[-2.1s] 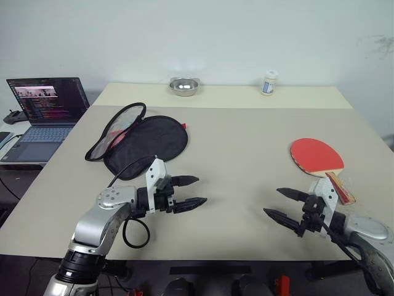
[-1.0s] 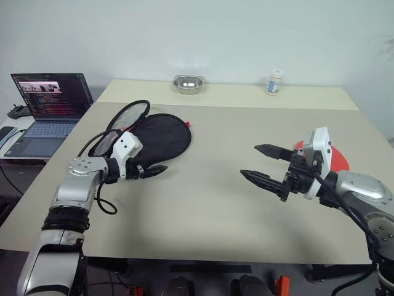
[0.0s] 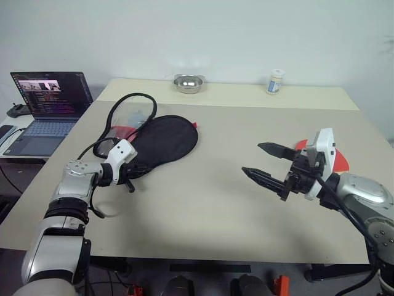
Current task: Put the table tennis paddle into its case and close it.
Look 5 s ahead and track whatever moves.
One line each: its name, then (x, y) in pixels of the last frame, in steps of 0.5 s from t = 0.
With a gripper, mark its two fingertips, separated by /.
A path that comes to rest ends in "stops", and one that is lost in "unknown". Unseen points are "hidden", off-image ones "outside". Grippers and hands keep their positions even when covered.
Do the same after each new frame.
red table tennis paddle: (325, 165) (325, 165) (324, 165) (324, 165) (324, 165) (320, 163) (317, 162) (317, 162) (318, 162) (319, 162) (314, 159)
red and black paddle case: (146, 137) (169, 142) (193, 151) (199, 153) (198, 153) (194, 153) (202, 157) (218, 164) (228, 168) stops
blue-grey plush zipper charm: (137, 120) (153, 123) (167, 128) (170, 129) (170, 129) (165, 130) (171, 133) (184, 137) (193, 140) stops
left gripper: (151, 166)/(152, 169) (185, 165)/(188, 169) (219, 167)/(224, 173) (198, 155)/(204, 173) (187, 153)/(189, 173) (185, 152)/(187, 174) (192, 152)/(194, 174) (202, 154)/(203, 177) (209, 155)/(210, 178) (215, 153)/(216, 176) (227, 147)/(230, 170)
right gripper: (257, 144)/(241, 168) (273, 145)/(257, 168) (287, 148)/(271, 171) (271, 159)/(253, 174) (241, 168)/(225, 179) (228, 170)/(221, 177) (239, 172)/(237, 175) (262, 174)/(260, 176) (284, 171)/(278, 175) (322, 156)/(302, 170) (348, 160)/(325, 175)

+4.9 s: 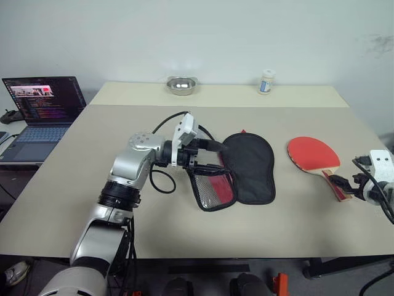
red table tennis paddle: (317, 162) (300, 151) (284, 140) (258, 143) (255, 154) (253, 155) (251, 157) (248, 159) (252, 160) (256, 160) (257, 160)
red and black paddle case: (227, 168) (227, 168) (227, 168) (229, 168) (227, 168) (227, 168) (227, 168) (227, 168) (235, 166) (244, 164) (253, 162)
blue-grey plush zipper charm: (193, 140) (193, 140) (193, 140) (194, 140) (193, 140) (193, 140) (193, 140) (193, 140) (197, 140) (201, 139) (203, 139)
left gripper: (228, 148)/(231, 171) (223, 144)/(227, 168) (217, 140)/(222, 165) (215, 137)/(220, 162) (216, 135)/(223, 159) (216, 135)/(223, 159) (215, 135)/(223, 159) (215, 134)/(223, 158) (219, 141)/(225, 157) (224, 148)/(226, 156) (244, 140)/(244, 142)
right gripper: (353, 160)/(329, 177) (328, 158)/(308, 169) (303, 155)/(288, 161) (271, 162)/(260, 165) (265, 173)/(255, 175) (264, 174)/(254, 177) (262, 176)/(252, 180) (260, 178)/(250, 182) (273, 175)/(261, 186) (288, 171)/(275, 191) (302, 166)/(285, 188)

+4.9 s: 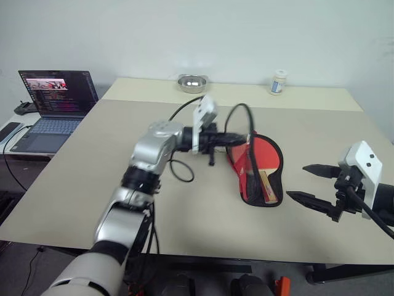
red table tennis paddle: (257, 160) (255, 159) (254, 159) (250, 158) (243, 157) (220, 172) (225, 187) (228, 189) (231, 192) stops
red and black paddle case: (253, 161) (254, 165) (255, 166) (250, 165) (243, 164) (220, 181) (225, 197) (228, 200) (231, 203) stops
blue-grey plush zipper charm: (203, 139) (201, 139) (199, 139) (195, 139) (189, 140) (187, 139) (188, 150) (189, 152) (191, 154) stops
left gripper: (246, 138)/(246, 141) (234, 146)/(234, 149) (222, 151)/(222, 154) (213, 156)/(213, 158) (204, 165)/(204, 168) (198, 189)/(197, 192) (201, 199)/(199, 202) (201, 200)/(200, 203) (201, 202)/(200, 205) (198, 193)/(198, 199) (191, 171)/(194, 182)
right gripper: (302, 168)/(286, 192) (300, 160)/(280, 174) (293, 167)/(273, 173) (279, 173)/(264, 177) (260, 173)/(255, 175) (234, 191)/(232, 193) (239, 208)/(238, 210) (242, 210)/(240, 213) (245, 212)/(243, 215) (243, 205)/(239, 211) (236, 187)/(226, 200)

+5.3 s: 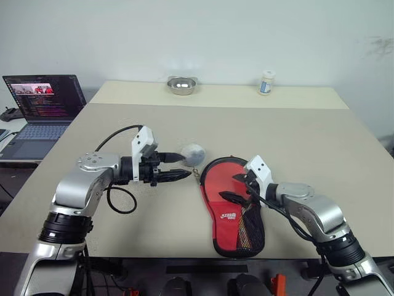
blue-grey plush zipper charm: (191, 155) (191, 155) (191, 155) (193, 155) (202, 147) (240, 137) (273, 145) (275, 153) stops
left gripper: (186, 157)/(192, 173) (185, 148)/(196, 166) (191, 148)/(201, 164) (194, 150)/(201, 160) (205, 146)/(208, 150) (244, 137)/(246, 140) (274, 144)/(275, 148) (276, 139)/(281, 161) (253, 125)/(263, 153) (226, 124)/(237, 145) (233, 171)/(236, 195)
right gripper: (232, 176)/(219, 193) (233, 176)/(218, 192) (234, 176)/(218, 190) (234, 177)/(218, 193) (234, 180)/(219, 197) (234, 184)/(219, 201) (233, 185)/(217, 202) (231, 186)/(216, 203) (237, 180)/(220, 197) (256, 167)/(236, 183) (296, 142)/(274, 155)

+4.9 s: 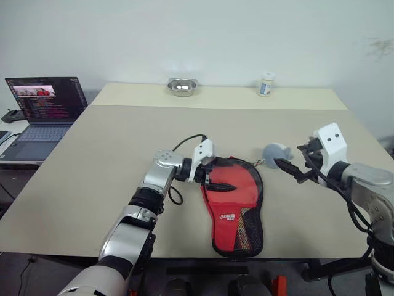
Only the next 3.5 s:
red table tennis paddle: (233, 194) (233, 194) (236, 195) (242, 198) (247, 201) (253, 205) stops
red and black paddle case: (234, 206) (234, 206) (237, 207) (242, 210) (247, 212) (254, 217) stops
blue-grey plush zipper charm: (277, 155) (276, 156) (280, 163) (291, 193) (301, 224) (310, 252) (311, 277) (312, 271)
left gripper: (233, 164)/(237, 188) (235, 173)/(238, 196) (238, 175)/(241, 199) (243, 180)/(248, 203) (249, 184)/(254, 207) (257, 188)/(261, 212) stops
right gripper: (296, 147)/(274, 160) (286, 148)/(271, 157) (279, 160)/(270, 165) (290, 190)/(283, 195) (301, 220)/(295, 226) (310, 249)/(304, 257) (314, 273)/(307, 286) (318, 253)/(302, 287)

